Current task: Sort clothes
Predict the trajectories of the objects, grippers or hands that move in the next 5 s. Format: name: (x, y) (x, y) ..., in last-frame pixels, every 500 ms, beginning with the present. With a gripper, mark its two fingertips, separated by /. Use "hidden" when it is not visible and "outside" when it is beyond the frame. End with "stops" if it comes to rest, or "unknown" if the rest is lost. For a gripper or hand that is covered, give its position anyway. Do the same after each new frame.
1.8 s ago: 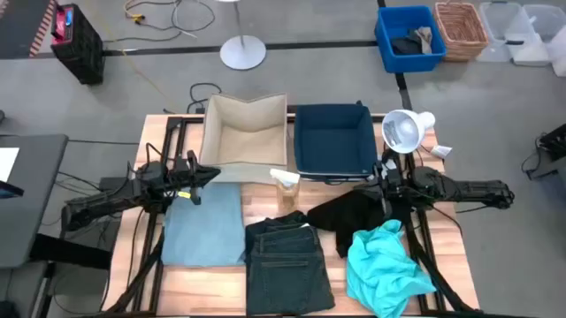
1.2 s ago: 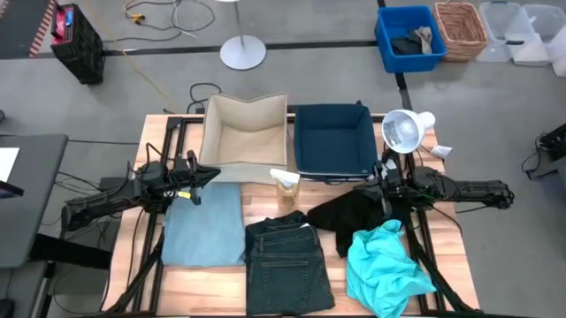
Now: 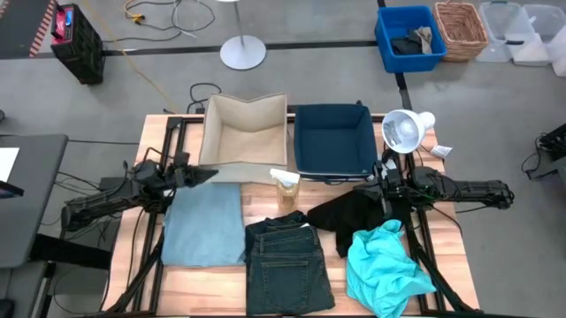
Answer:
robot's left gripper: (218, 173)/(218, 173) (212, 194)/(212, 194) (213, 181)/(212, 181) (225, 201)/(225, 201) (237, 234)/(237, 234) (239, 236)/(239, 237) (243, 228)/(243, 229) (224, 218)/(228, 228) (201, 211)/(208, 225) (200, 216)/(208, 232) (205, 216)/(210, 227)
robot's right gripper: (354, 189)/(354, 189) (354, 189)/(354, 189) (354, 189)/(354, 189) (356, 185)/(356, 185) (392, 176)/(392, 176) (390, 163)/(390, 163) (364, 167)/(364, 167) (350, 171)/(348, 169) stops

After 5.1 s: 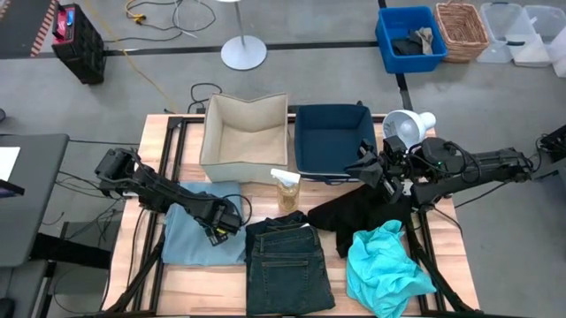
light blue folded garment: (204, 224) (209, 228) (212, 229) (213, 223) (216, 205) (214, 161) (194, 116) (190, 87) (204, 76) (229, 95) (237, 116)
robot's left gripper: (205, 216)/(209, 225) (209, 222)/(210, 224) (212, 222)/(213, 224) (202, 220)/(203, 222) (200, 197)/(201, 199) (182, 147)/(181, 148) (159, 112)/(158, 114) (153, 73)/(153, 75) (202, 76)/(205, 77) (215, 96)/(218, 97) (218, 117)/(220, 117)

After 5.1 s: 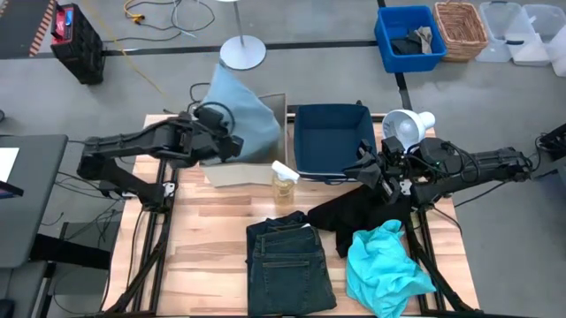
light blue folded garment: (239, 120) (249, 131) stops
robot's left gripper: (223, 121)/(225, 122) (237, 130)/(241, 133) (236, 132)/(249, 140) (229, 128)/(240, 138) (244, 134)/(252, 146) (255, 147)/(263, 160) (257, 151)/(264, 166) (258, 153)/(264, 167) (260, 158)/(266, 174) (258, 169)/(263, 186) (258, 170)/(263, 187)
robot's right gripper: (345, 173)/(343, 170) (345, 173)/(343, 170) (345, 173)/(343, 170) (346, 177)/(344, 173) (340, 183)/(338, 179) (334, 202)/(333, 199) (338, 227)/(338, 225) (352, 247)/(353, 235) (366, 254)/(367, 243) (383, 263)/(387, 248) (383, 273)/(386, 257)

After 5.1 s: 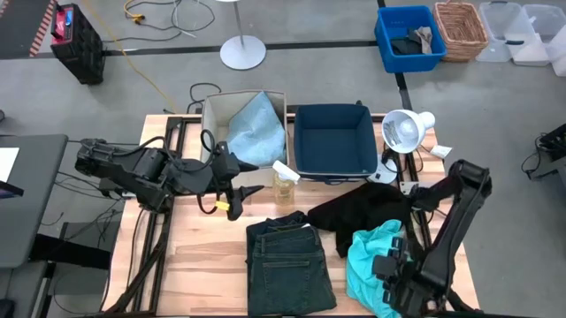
turquoise garment: (384, 269) (383, 269) (381, 268) (382, 268) (377, 264) (352, 247) (336, 227) (302, 166) (268, 124) (258, 118) (254, 120)
robot's left gripper: (258, 169)/(263, 186) (258, 167)/(263, 184) (258, 167)/(263, 184) (258, 167)/(263, 184) (258, 164)/(263, 181) (258, 164)/(263, 181) (255, 150)/(261, 167) (233, 130)/(238, 147) (222, 123)/(227, 140) (222, 127)/(228, 143) (220, 121)/(227, 137)
robot's right gripper: (383, 277)/(386, 261) (373, 283)/(376, 268) (366, 286)/(368, 277) (375, 275)/(375, 275) (383, 267)/(383, 267) (366, 244)/(366, 244) (348, 219)/(348, 219) (320, 149)/(320, 148) (281, 100)/(281, 100) (257, 97)/(257, 97) (255, 102)/(256, 100)

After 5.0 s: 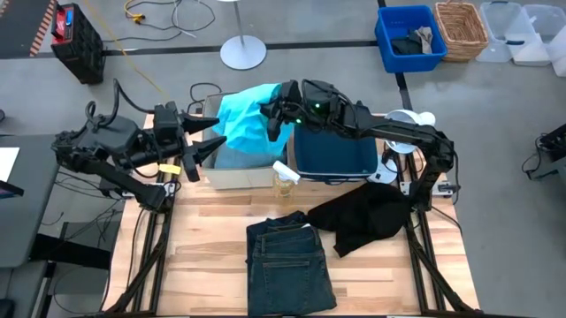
turquoise garment: (254, 120) (253, 132) stops
robot's left gripper: (220, 121)/(227, 137) (220, 120)/(227, 136) (222, 121)/(230, 137) (251, 135)/(258, 150) (262, 126)/(271, 137) (239, 130)/(250, 139) (238, 122)/(250, 130) (233, 129)/(242, 139) (249, 161)/(258, 173) (277, 200)/(279, 217) (264, 154)/(269, 174)
robot's right gripper: (255, 102)/(256, 100) (251, 102)/(258, 90) (275, 100)/(279, 87) (324, 113)/(328, 103) (336, 158)/(337, 146) (339, 187)/(339, 177) (332, 191)/(333, 181) (331, 200)/(333, 183) (332, 192)/(335, 175) (352, 161)/(354, 142) (348, 191)/(345, 173)

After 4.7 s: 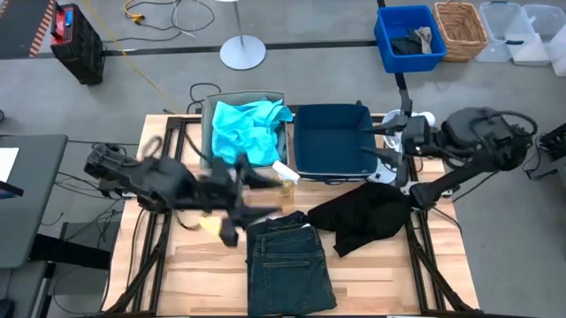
robot's left gripper: (282, 187)/(280, 209) (264, 169)/(269, 187) (261, 220)/(265, 236) (252, 245)/(254, 261) (252, 244)/(255, 259) (265, 253)/(268, 268) (272, 265)/(276, 280) (265, 262)/(269, 276) (262, 257)/(266, 271) (256, 256)/(261, 270) (266, 258)/(270, 272)
robot's right gripper: (356, 152)/(358, 134) (352, 208)/(348, 188) (343, 226)/(341, 206) (326, 264)/(327, 246) (352, 268)/(355, 252) (361, 261)/(362, 245) (369, 250)/(369, 233) stops

